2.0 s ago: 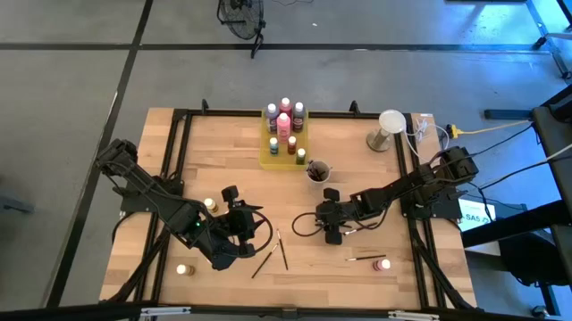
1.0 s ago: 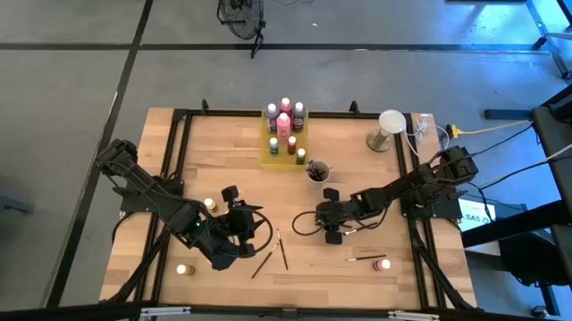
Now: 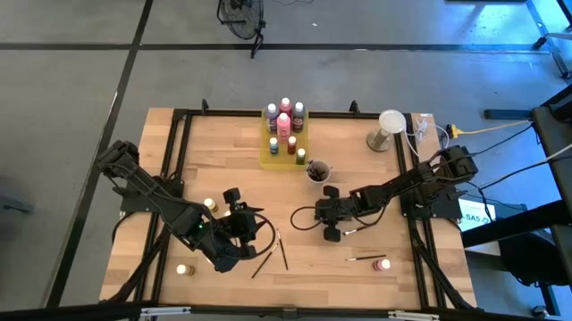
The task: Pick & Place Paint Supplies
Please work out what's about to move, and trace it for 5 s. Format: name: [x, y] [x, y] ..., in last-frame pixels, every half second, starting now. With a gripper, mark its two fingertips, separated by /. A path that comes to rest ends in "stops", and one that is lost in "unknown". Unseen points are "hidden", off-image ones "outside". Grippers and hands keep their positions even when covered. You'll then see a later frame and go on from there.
thin dark paintbrush: [336, 222] [334, 222] [327, 238] [319, 254] [322, 227] [328, 190] [326, 170] [319, 165] [315, 165] stops
robot's left gripper: [264, 210]/[267, 220] [264, 210]/[267, 220] [264, 210]/[267, 220] [264, 212]/[266, 222] [263, 213]/[265, 223] [261, 218]/[263, 227] [261, 219]/[263, 229] [261, 221]/[263, 230] stops
robot's right gripper: [317, 220]/[317, 219] [313, 222]/[313, 222] [306, 235]/[306, 235] [306, 255]/[306, 255] [329, 247]/[329, 247] [334, 177]/[334, 177] [325, 159]/[325, 159] [316, 155]/[316, 155] [312, 152]/[312, 152] [310, 155]/[311, 152] [317, 169]/[314, 156]

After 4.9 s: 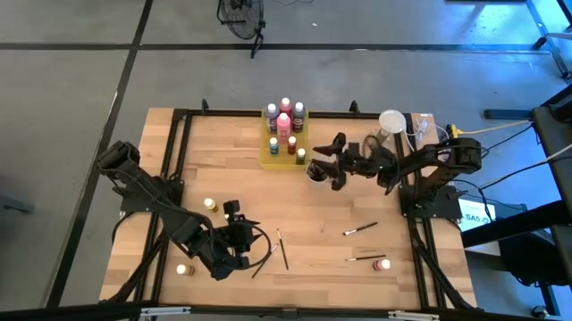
robot's right gripper: [312, 159]/[313, 148] [356, 217]/[344, 204] [353, 205]/[347, 190] [380, 225]/[374, 212] [391, 227]/[397, 220] [381, 230]/[384, 220] [377, 238]/[376, 228] [371, 241]/[370, 229] [367, 240]/[367, 228] [364, 241]/[368, 226] [365, 248]/[368, 227]

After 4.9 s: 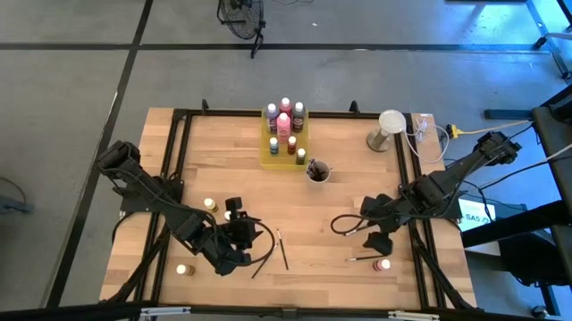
robot's left gripper: [262, 220]/[263, 230] [261, 221]/[263, 230] [262, 220]/[263, 229] [262, 220]/[263, 229] [260, 219]/[262, 228] [260, 219]/[262, 228] [260, 219]/[262, 228] [259, 215]/[260, 224] [265, 185]/[266, 193] [270, 178]/[270, 186] [273, 180]/[273, 188]
robot's right gripper: [363, 247]/[368, 226] [352, 250]/[355, 229] [340, 249]/[340, 231] [362, 278]/[371, 264] [381, 241]/[401, 230] [371, 256]/[385, 240] [377, 260]/[395, 245] [372, 260]/[395, 252] [376, 279]/[401, 276] [381, 271]/[405, 268] [382, 267]/[407, 264]

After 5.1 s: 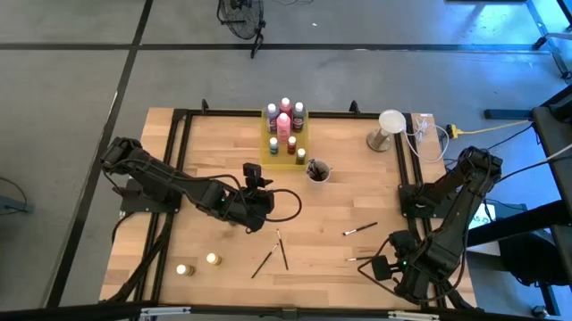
robot's right gripper: [382, 269]/[406, 265] [381, 275]/[405, 271] [383, 270]/[408, 266] [381, 265]/[405, 261] [374, 263]/[399, 258] [375, 263]/[394, 260] [376, 266]/[394, 262] [374, 267]/[391, 263] [375, 266]/[390, 263] [376, 265]/[385, 262] [378, 269]/[387, 266]

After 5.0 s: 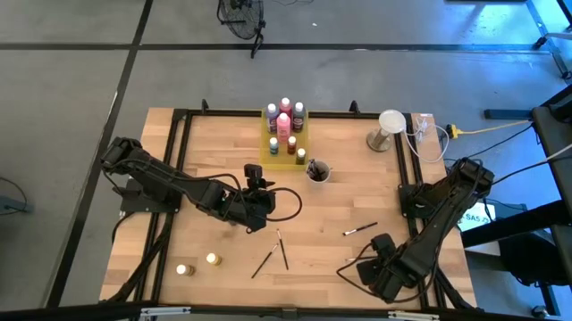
robot's left gripper: [275, 183]/[276, 191] [269, 194]/[269, 203] [261, 207]/[260, 216] [251, 210]/[249, 218] [250, 194]/[248, 203] [255, 184]/[251, 193] [245, 153]/[242, 163] [242, 144]/[239, 153] [245, 157]/[242, 165] stops
robot's right gripper: [378, 269]/[387, 266] [359, 257]/[367, 253] [333, 223]/[340, 216] [317, 160]/[324, 154] [314, 132]/[319, 125] [310, 123]/[314, 114] [307, 131]/[310, 123] [300, 136]/[302, 129] [299, 141]/[301, 134] [297, 142]/[300, 136] [297, 146]/[300, 137]

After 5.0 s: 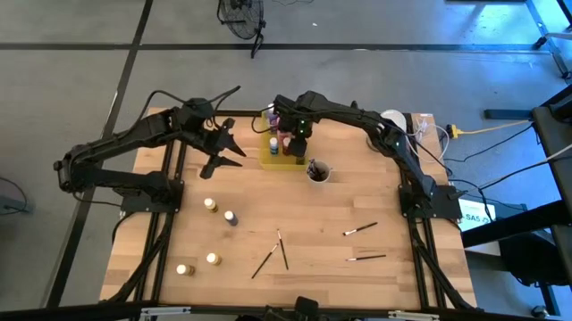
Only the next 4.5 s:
robot's left gripper: [246, 156]/[243, 165] [246, 157]/[242, 165] [246, 157]/[242, 166] [248, 163]/[245, 171] [251, 168]/[248, 176] [245, 178]/[242, 186] [231, 197]/[228, 204] [230, 202]/[227, 211] [229, 210]/[224, 220] [235, 205]/[228, 221]
robot's right gripper: [297, 146]/[300, 137] [297, 146]/[301, 134] [295, 141]/[299, 128] [302, 179]/[301, 166] [310, 211]/[307, 194] [307, 223]/[311, 205] [303, 248]/[312, 231] [297, 255]/[307, 240] [283, 266]/[292, 250] [280, 258]/[288, 241]

